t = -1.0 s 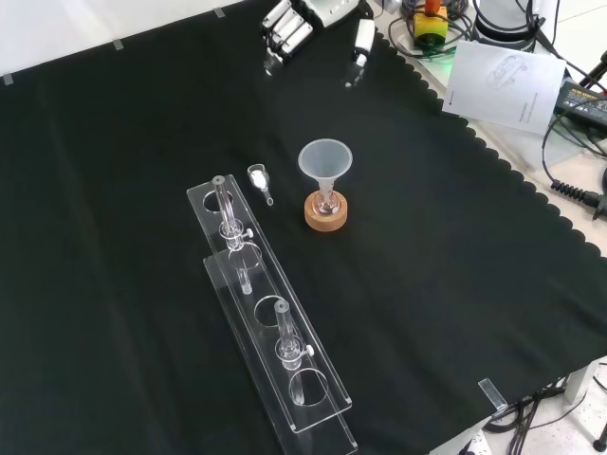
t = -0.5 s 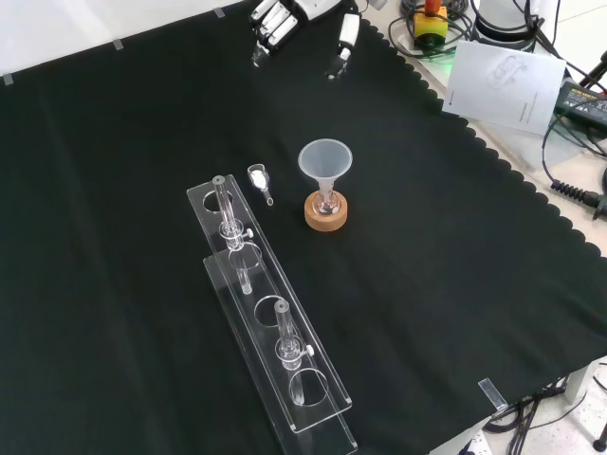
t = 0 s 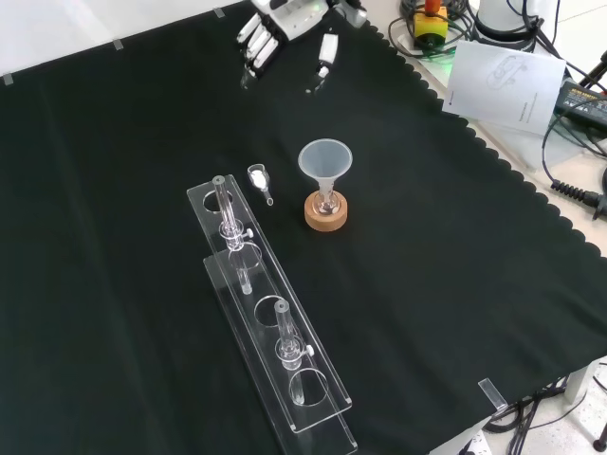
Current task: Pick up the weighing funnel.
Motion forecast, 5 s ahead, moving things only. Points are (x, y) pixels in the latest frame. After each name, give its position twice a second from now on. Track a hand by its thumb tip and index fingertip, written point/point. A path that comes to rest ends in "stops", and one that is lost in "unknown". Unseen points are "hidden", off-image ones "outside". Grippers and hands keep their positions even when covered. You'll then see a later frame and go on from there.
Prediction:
white five-fingered robot hand: (309, 91)/(245, 86) (292, 116)/(233, 116) (277, 137)/(222, 139) (269, 153)/(216, 155) (268, 164)/(217, 167) (272, 171)/(223, 173) (274, 173)/(226, 175) (274, 174)/(230, 176) (275, 176)/(232, 177) stops

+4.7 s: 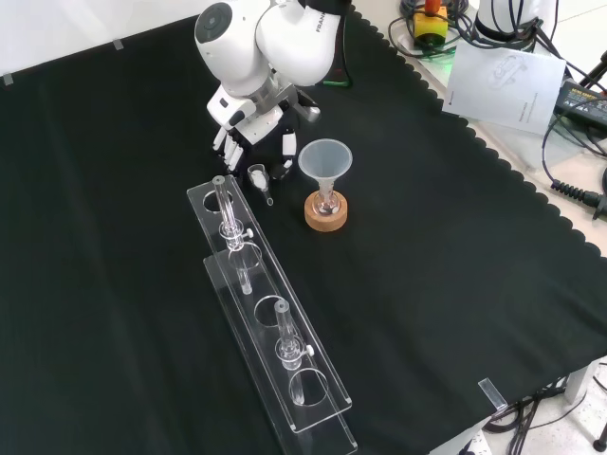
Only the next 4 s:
glass weighing funnel with white powder: (260, 181) (260, 181) (260, 181) (260, 181) (261, 182) (261, 179) (258, 170) (257, 147) (255, 119)
white five-fingered robot hand: (274, 176)/(233, 177) (274, 177)/(235, 178) (274, 178)/(236, 179) (274, 178)/(238, 180) (274, 179)/(241, 182) (273, 177)/(244, 180) (272, 169)/(242, 171) (270, 145)/(240, 148) (269, 118)/(239, 120)

